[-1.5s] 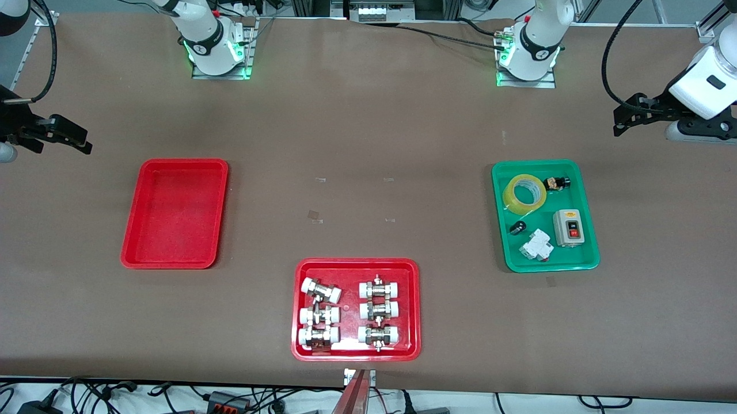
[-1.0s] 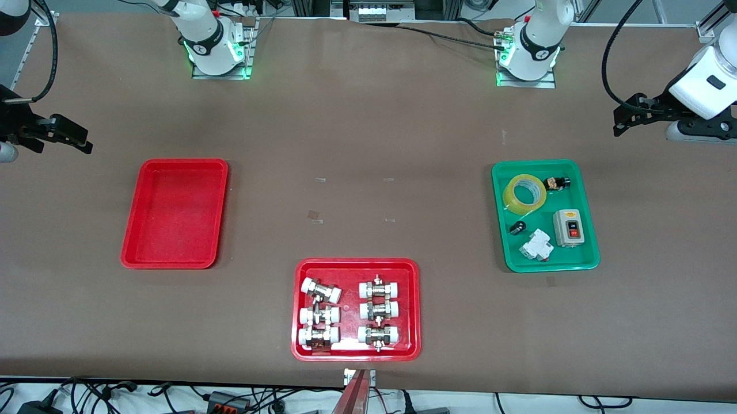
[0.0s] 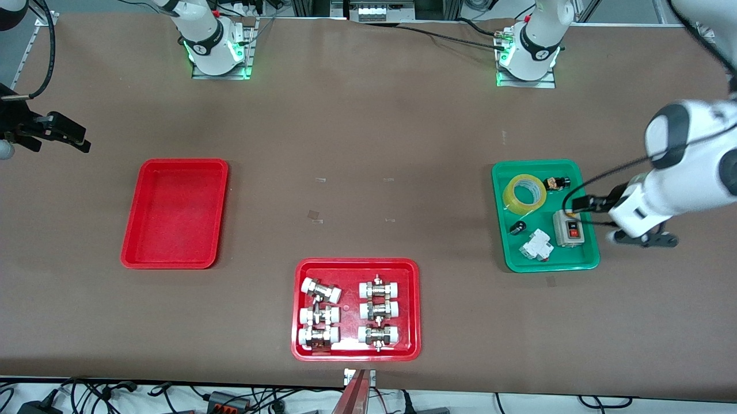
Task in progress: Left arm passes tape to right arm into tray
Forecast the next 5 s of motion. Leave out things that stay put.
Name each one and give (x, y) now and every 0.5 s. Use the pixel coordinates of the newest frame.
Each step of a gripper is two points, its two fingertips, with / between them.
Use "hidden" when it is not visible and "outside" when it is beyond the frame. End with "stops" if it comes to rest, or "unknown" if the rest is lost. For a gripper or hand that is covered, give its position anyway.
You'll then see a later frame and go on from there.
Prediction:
yellow tape roll: (525, 194) (525, 194) (525, 194) (525, 194) (525, 195) (525, 195) (525, 196) (529, 195) (546, 189) (554, 175) (537, 157)
robot's left gripper: (573, 211)/(609, 213) (545, 216)/(576, 218) (538, 211)/(568, 213) (534, 204)/(564, 204) (530, 198)/(559, 197) (530, 197)/(555, 195) (535, 196)/(548, 195) (538, 195)/(545, 195) (555, 189)/(563, 189) (575, 172)/(582, 174) (555, 161)/(563, 164)
robot's right gripper: (41, 148)/(86, 149) (40, 147)/(86, 148) (41, 147)/(86, 148) (41, 147)/(86, 148) (41, 147)/(86, 148) (43, 143)/(88, 144) (44, 143)/(88, 144) (43, 143)/(88, 144) (42, 143)/(87, 144) (42, 144)/(87, 145) (70, 156)/(109, 155)

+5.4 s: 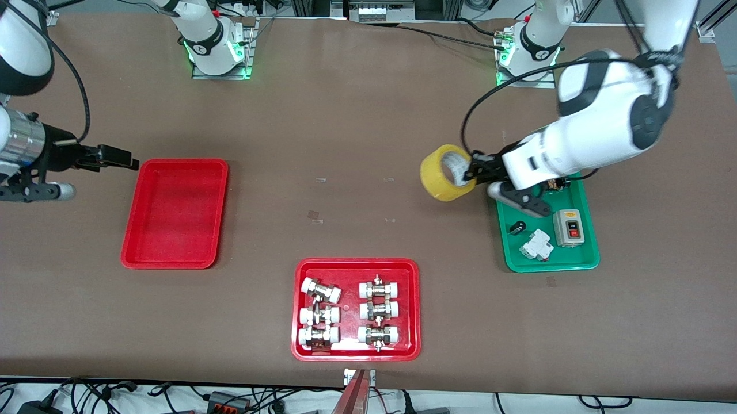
yellow tape roll: (448, 173) (402, 180) (366, 185) (343, 190) (338, 197) (336, 202) (335, 203) (335, 204) (334, 204) (329, 206) (297, 220)
robot's left gripper: (463, 178)/(470, 181) (417, 184)/(424, 187) (380, 187)/(387, 188) (358, 191)/(364, 192) (353, 198)/(359, 200) (350, 202)/(357, 203) (349, 204)/(356, 205) (350, 206)/(357, 207) (349, 205)/(358, 208) (361, 207)/(390, 214) (442, 179)/(476, 192)
robot's right gripper: (101, 168)/(136, 166) (163, 181)/(189, 175) (237, 205)/(255, 192) (281, 213)/(298, 198) (300, 209)/(318, 193) (311, 204)/(329, 187) (317, 203)/(332, 188) (322, 201)/(332, 191) (322, 201)/(332, 191) (320, 203)/(330, 193) (300, 212)/(310, 203)

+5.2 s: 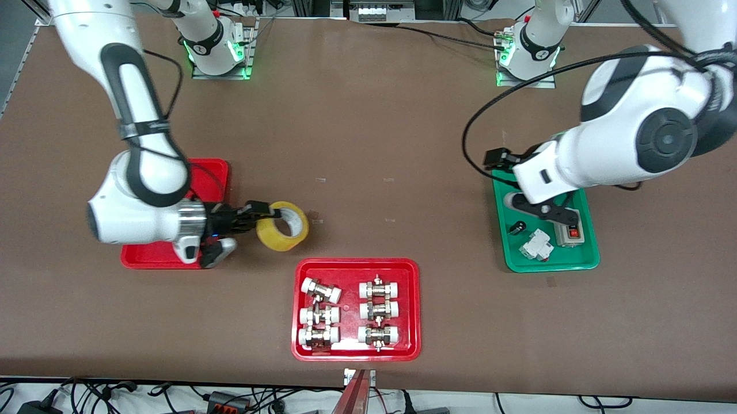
yellow tape roll: (282, 227) (213, 227) (167, 217) (169, 213) (172, 209) (174, 205) (174, 211) (175, 216) stops
robot's left gripper: (489, 166)/(527, 179) (564, 161)/(612, 167) (586, 165)/(633, 167) (589, 161)/(636, 161) (592, 160)/(639, 159) (591, 161)/(637, 161) (595, 164)/(642, 163) (602, 165)/(649, 163) stops
robot's right gripper: (268, 222)/(277, 214) (185, 224)/(192, 220) (159, 210)/(163, 208) (168, 205)/(171, 201) (163, 199)/(169, 193) (165, 201)/(174, 192) (159, 206)/(172, 197) (149, 216)/(168, 202) (112, 221)/(138, 209) (91, 205)/(127, 202) (53, 186)/(95, 189)

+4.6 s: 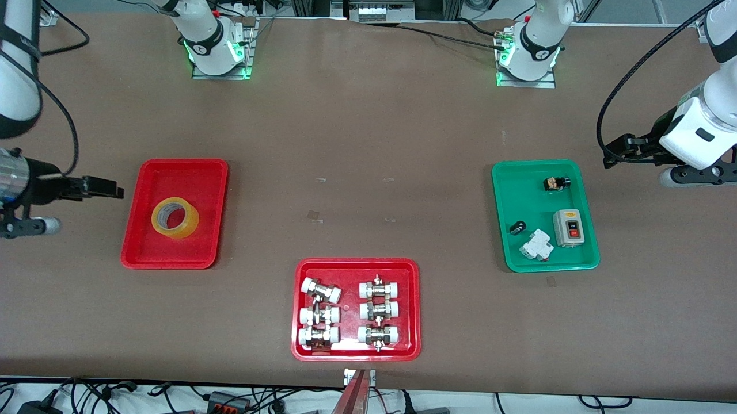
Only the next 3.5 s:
robot's right gripper: (84, 198)/(122, 195) (50, 187)/(92, 192) (22, 193)/(68, 199) (28, 184)/(74, 190) (43, 156)/(88, 160) (44, 150)/(88, 153) (45, 147)/(89, 150) (40, 143)/(85, 146)

